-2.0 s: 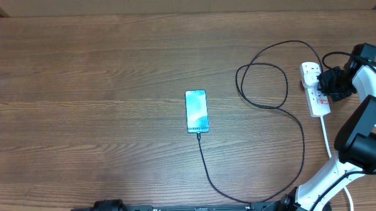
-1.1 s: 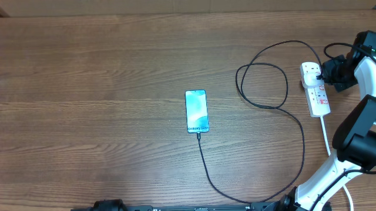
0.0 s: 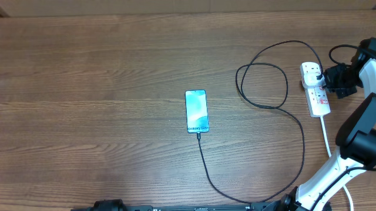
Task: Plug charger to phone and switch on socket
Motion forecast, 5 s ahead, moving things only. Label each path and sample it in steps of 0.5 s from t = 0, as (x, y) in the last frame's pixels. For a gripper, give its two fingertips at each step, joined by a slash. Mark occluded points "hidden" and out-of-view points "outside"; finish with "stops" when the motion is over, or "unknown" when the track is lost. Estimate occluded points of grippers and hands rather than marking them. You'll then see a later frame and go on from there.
robot's right gripper: (325, 86)/(325, 86) (321, 87)/(321, 87) (326, 91)/(326, 91) (343, 86)/(350, 95) (329, 133)/(359, 158) (321, 136)/(358, 155) (299, 132)/(333, 140) (263, 125)/(292, 115) (272, 117)/(302, 112) (274, 115)/(301, 114) (277, 115)/(303, 119)

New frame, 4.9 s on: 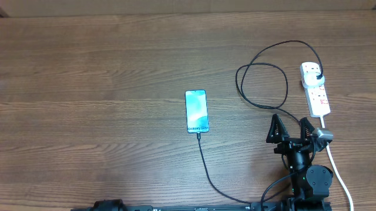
robot's left gripper: outside outside outside outside outside (70, 160)/(109, 154) (93, 132)/(127, 132) (104, 123)/(136, 127) (104, 121)/(136, 125) (106, 121)/(137, 126) (108, 121)/(139, 127)

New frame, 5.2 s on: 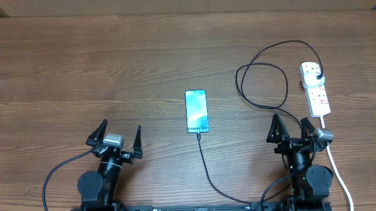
robot's left gripper: (107, 121)/(138, 127) (101, 122)/(133, 125) (103, 122)/(134, 125) (112, 121)/(143, 128) (106, 122)/(138, 126) (102, 123)/(134, 125) (94, 124)/(126, 123) stops

